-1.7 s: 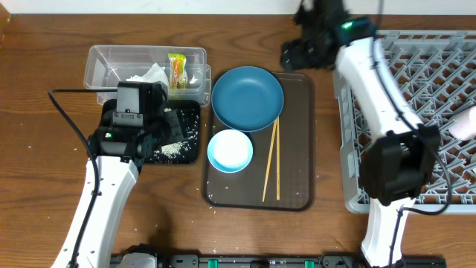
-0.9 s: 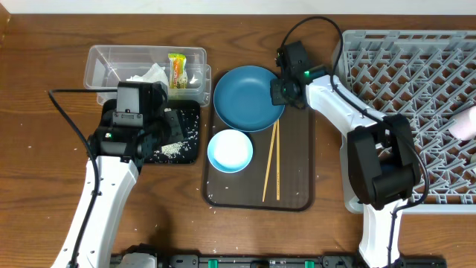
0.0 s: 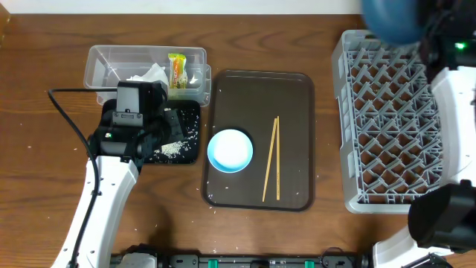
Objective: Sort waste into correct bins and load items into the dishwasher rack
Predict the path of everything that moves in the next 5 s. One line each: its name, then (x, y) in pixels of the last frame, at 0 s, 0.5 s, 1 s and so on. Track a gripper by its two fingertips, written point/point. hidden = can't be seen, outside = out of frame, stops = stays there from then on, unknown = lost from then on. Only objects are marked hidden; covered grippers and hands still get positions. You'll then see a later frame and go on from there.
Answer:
light blue bowl: (230, 150) (230, 150) (230, 150) (230, 150) (230, 150) (230, 150) (230, 150) (230, 150) (243, 128) (257, 106) (343, 16)
robot's left gripper: (171, 125)/(187, 121) (171, 125)/(187, 121) (171, 124)/(187, 120) (171, 124)/(187, 120) (171, 124)/(187, 120) (171, 126)/(187, 122) (163, 136)/(180, 132) stops
robot's right gripper: outside outside outside outside outside (413, 30)/(450, 26) (277, 95)/(297, 90) (240, 136)/(253, 129) (247, 140)/(248, 139) (279, 94)/(279, 94) outside

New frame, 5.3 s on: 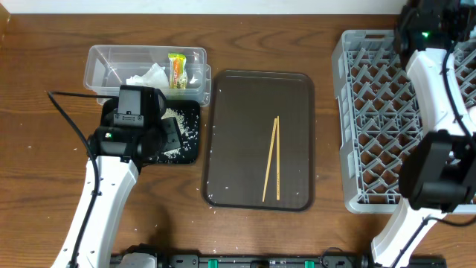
light blue bowl: hidden (456, 51) hidden hidden (419, 74) (419, 74) (419, 74) (419, 74) hidden (419, 74) hidden
wooden chopstick: (278, 158) (278, 158) (278, 158) (278, 158) (278, 158) (278, 158) (284, 157) (304, 123) (350, 102) (356, 118) hidden
robot's right gripper: outside (471, 51)/(471, 51) (446, 64)/(449, 64) (400, 52)/(439, 55) (289, 86)/(317, 82) (271, 151)/(293, 150) (285, 155)/(290, 155) (298, 118)/(298, 118) (361, 100)/(361, 100) (354, 114)/(362, 114) (312, 90)/(331, 88)

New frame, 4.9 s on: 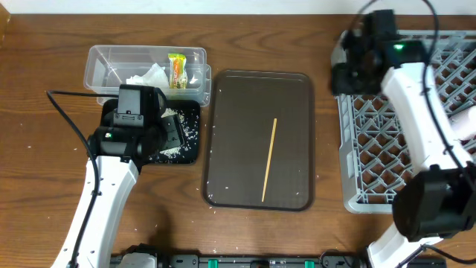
wooden chopstick: (269, 159) (269, 159) (271, 161) (283, 159) (339, 113) hidden hidden hidden (356, 124) stops
robot's left gripper: (160, 135)/(182, 129) (160, 135)/(182, 129) (160, 135)/(182, 129) (160, 135)/(182, 129) (160, 135)/(182, 129) (160, 135)/(182, 129) (156, 136)/(187, 128) (151, 121)/(185, 117) (136, 141)/(174, 138) (130, 154)/(172, 151) (130, 154)/(172, 151)
robot's right gripper: (329, 87)/(349, 86) (272, 136)/(287, 135) (271, 154)/(280, 154) (285, 150)/(285, 150) (333, 83)/(333, 83) (361, 101)/(361, 101) (350, 100)/(369, 101) (359, 79)/(390, 83) (367, 93)/(407, 100) (364, 135)/(404, 144) (359, 154)/(398, 163)

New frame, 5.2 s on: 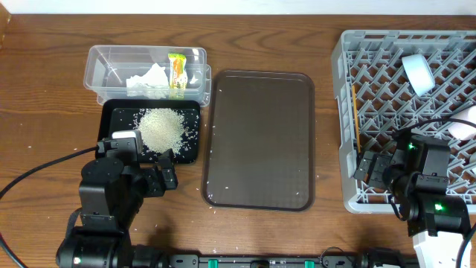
robot's right gripper: (359, 155)/(398, 164) (362, 140)/(406, 143) (358, 147)/(400, 147) (355, 151)/(396, 152) stops

